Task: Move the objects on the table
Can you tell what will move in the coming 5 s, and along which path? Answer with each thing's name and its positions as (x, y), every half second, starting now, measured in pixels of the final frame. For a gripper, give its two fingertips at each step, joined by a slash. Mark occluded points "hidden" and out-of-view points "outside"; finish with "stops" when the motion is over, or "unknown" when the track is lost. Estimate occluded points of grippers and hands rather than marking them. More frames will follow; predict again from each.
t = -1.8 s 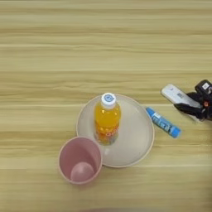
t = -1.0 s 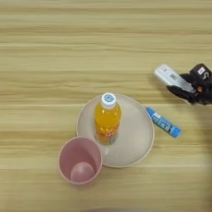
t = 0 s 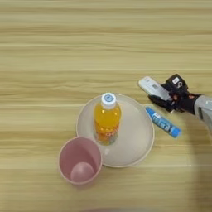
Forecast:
blue glue stick: (163, 123) (163, 123) (163, 123) (163, 123) (163, 123) (163, 123) (163, 123) (163, 122) (164, 121) (163, 116) (157, 98)
black robot gripper: (148, 96)/(159, 85) (146, 88)/(163, 74) (150, 86)/(168, 67) (159, 102)/(174, 79) (163, 121)/(174, 94) (164, 136)/(173, 107) (162, 141)/(169, 115) (160, 136)/(164, 117) (159, 128)/(164, 116) (160, 121)/(164, 111) (153, 105)/(158, 95)

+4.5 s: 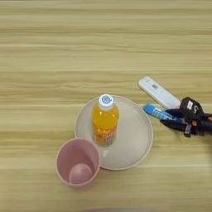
blue glue stick: (163, 116) (157, 98) (141, 103) (130, 113) (124, 122) stops
black robot gripper: (160, 121)/(164, 111) (153, 105)/(158, 95) (137, 110)/(142, 100) (126, 119)/(130, 108) (120, 128)/(125, 113) (119, 122)/(128, 100) (119, 105)/(133, 79) (118, 102)/(129, 70) (113, 107)/(122, 75) (104, 117)/(114, 88) (96, 127)/(106, 101)

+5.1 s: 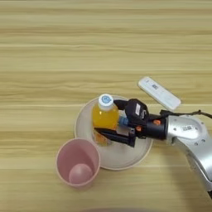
orange juice bottle: (105, 121) (108, 107) (116, 78) (124, 61) (128, 69) (128, 71) stops
black robot gripper: (94, 129)/(104, 104) (97, 113)/(109, 90) (104, 81)/(121, 63) (113, 63)/(131, 50) (118, 69)/(136, 58) (117, 71)/(135, 60) (116, 73)/(137, 59) (116, 73)/(138, 58) (115, 67)/(139, 52) (114, 44)/(142, 28) (115, 62)/(135, 36)

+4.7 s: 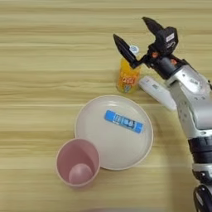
black robot gripper: (114, 34)/(143, 18) (115, 81)/(130, 48) (118, 127)/(119, 79) (124, 166)/(115, 115) (115, 175)/(107, 125) (101, 180)/(96, 132) (98, 181)/(94, 133) (97, 186)/(92, 137) (91, 193)/(86, 142) (84, 196)/(80, 146) (80, 194)/(77, 147)

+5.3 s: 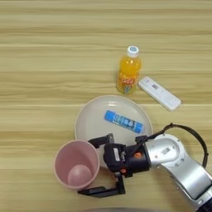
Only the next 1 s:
pink plastic cup: (77, 165) (77, 152) (100, 76)
black robot gripper: (78, 192)/(76, 148) (75, 180)/(78, 137) (89, 94)/(113, 66)

